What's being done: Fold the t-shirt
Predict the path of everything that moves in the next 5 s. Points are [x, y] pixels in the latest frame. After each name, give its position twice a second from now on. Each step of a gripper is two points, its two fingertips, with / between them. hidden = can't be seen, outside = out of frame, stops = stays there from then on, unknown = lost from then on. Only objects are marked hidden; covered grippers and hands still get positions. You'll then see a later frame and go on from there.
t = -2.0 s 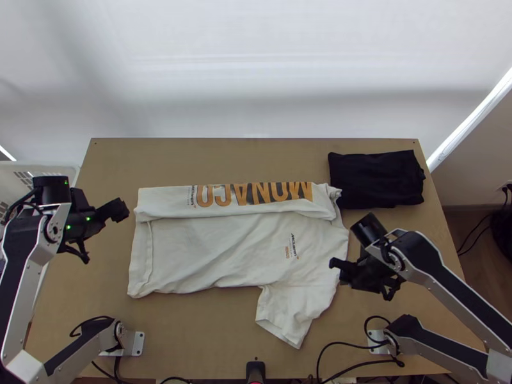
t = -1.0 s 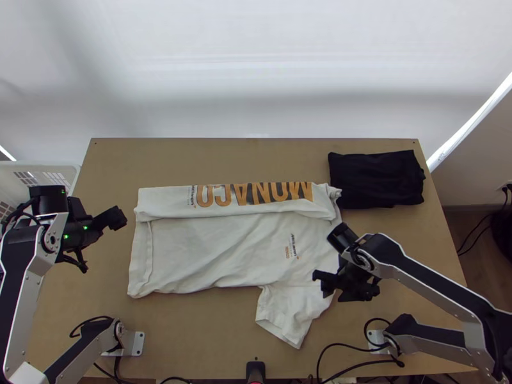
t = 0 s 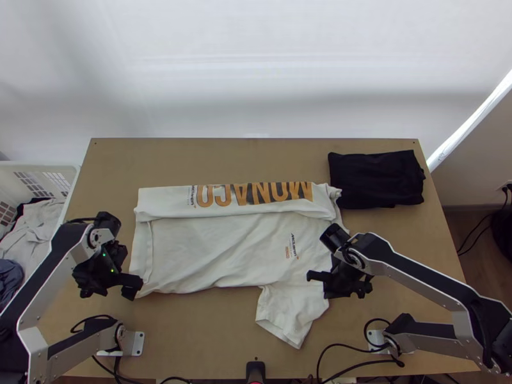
white printed t-shirt: [242, 246] [242, 246] [242, 246] [242, 246] [242, 246] [241, 245] [241, 239] [240, 227] [238, 216] [238, 213] [239, 212]
robot's left gripper: [121, 296]/[121, 296] [125, 292]/[125, 292] [128, 294]/[128, 294] [133, 293]/[133, 293] [136, 291]/[136, 291] [126, 280]/[126, 280] [112, 246]/[143, 247] [109, 227]/[141, 223] [109, 198]/[140, 192] [127, 188]/[132, 187] [121, 195]/[145, 189]
robot's right gripper: [324, 295]/[324, 295] [324, 295]/[324, 295] [325, 294]/[325, 294] [325, 294]/[325, 294] [326, 292]/[326, 292] [328, 287]/[328, 287] [322, 255]/[322, 255] [325, 226]/[325, 226] [321, 192]/[321, 192] [316, 176]/[316, 176] [315, 175]/[315, 175]

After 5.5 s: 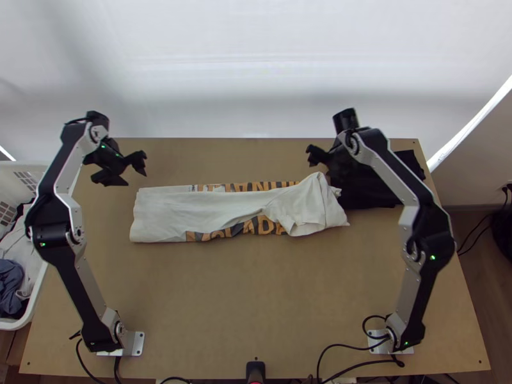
white printed t-shirt: [240, 210] [240, 210] [240, 210] [240, 210] [240, 210] [230, 211] [189, 210] [220, 206] [233, 206] [240, 206] [245, 206]
robot's left gripper: [135, 177]/[135, 177] [125, 197]/[125, 197] [131, 214]/[131, 214] [144, 213]/[144, 213] [152, 210]/[152, 210] [138, 213]/[138, 213] [105, 195]/[105, 195] [181, 172]/[181, 172] [229, 183]/[229, 183] [260, 191]/[260, 191] [283, 194]/[283, 194]
robot's right gripper: [320, 165]/[320, 165] [340, 135]/[340, 135] [341, 126]/[341, 126] [343, 120]/[343, 120] [345, 115]/[345, 115] [350, 114]/[350, 114] [356, 113]/[356, 113] [368, 114]/[368, 114] [369, 128]/[369, 128] [386, 131]/[386, 131] [387, 143]/[387, 143]

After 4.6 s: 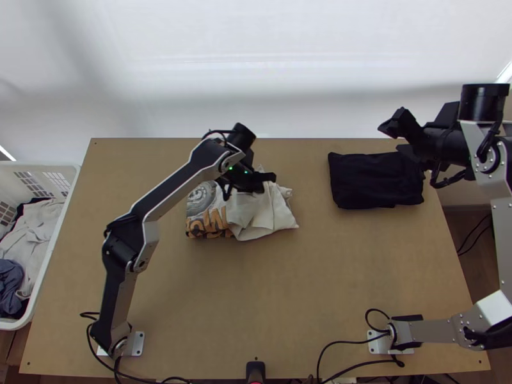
white printed t-shirt: [242, 206] [245, 206] [245, 206] [245, 206] [245, 206] [245, 207] [245, 207] [251, 203] [280, 182] [308, 161] [329, 153]
robot's left gripper: [264, 191]/[264, 191] [287, 194]/[287, 194] [251, 143]/[251, 143] [205, 127]/[205, 127] [190, 127]/[190, 127] [183, 125]/[183, 125] [179, 123]/[179, 123] [178, 124]/[178, 124] [177, 124]/[177, 124] stops
robot's right gripper: [387, 134]/[387, 134] [384, 148]/[384, 148] [335, 177]/[335, 177] [302, 194]/[302, 194] [290, 191]/[290, 191] [283, 193]/[283, 193] [287, 197]/[287, 197] [279, 201]/[279, 201] [261, 202]/[261, 202] [301, 159]/[301, 159] [359, 129]/[359, 129]

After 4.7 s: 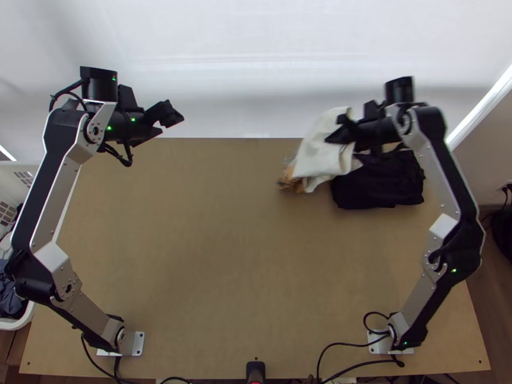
white printed t-shirt: [320, 153] [336, 152] [351, 152] [359, 154] [357, 161] [362, 169] [374, 164] [376, 165] [376, 167] stops
robot's left gripper: [174, 123]/[174, 123] [174, 123]/[174, 123] [174, 123]/[174, 123] [173, 122]/[173, 122] [169, 121]/[169, 121] [168, 120]/[168, 120] [169, 120]/[169, 120] [168, 119]/[168, 119] [167, 119]/[167, 119] [153, 116]/[153, 116] [145, 113]/[145, 113]
robot's right gripper: [327, 139]/[327, 139] [376, 125]/[376, 125] [369, 152]/[369, 152] [362, 143]/[362, 143] [369, 151]/[369, 151] [385, 157]/[385, 157] [402, 153]/[402, 153] [454, 144]/[454, 144] [444, 102]/[444, 102] [403, 135]/[403, 135] [397, 154]/[397, 154]

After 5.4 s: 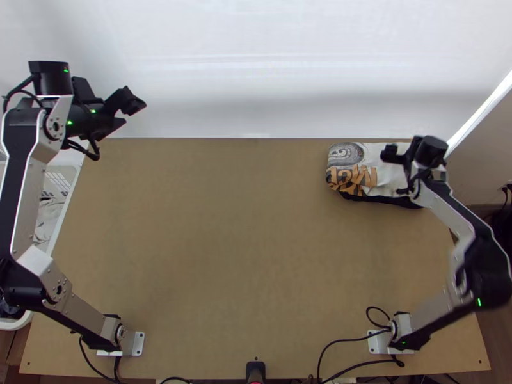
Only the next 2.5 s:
robot's left gripper: [136, 110]/[136, 110] [130, 108]/[130, 108] [112, 105]/[112, 105] [49, 98]/[49, 98] outside [23, 226]/[23, 226]
robot's right gripper: [408, 141]/[408, 141] [391, 164]/[391, 164] [393, 170]/[393, 170] [476, 115]/[476, 115] [495, 148]/[495, 148] [433, 200]/[433, 200]

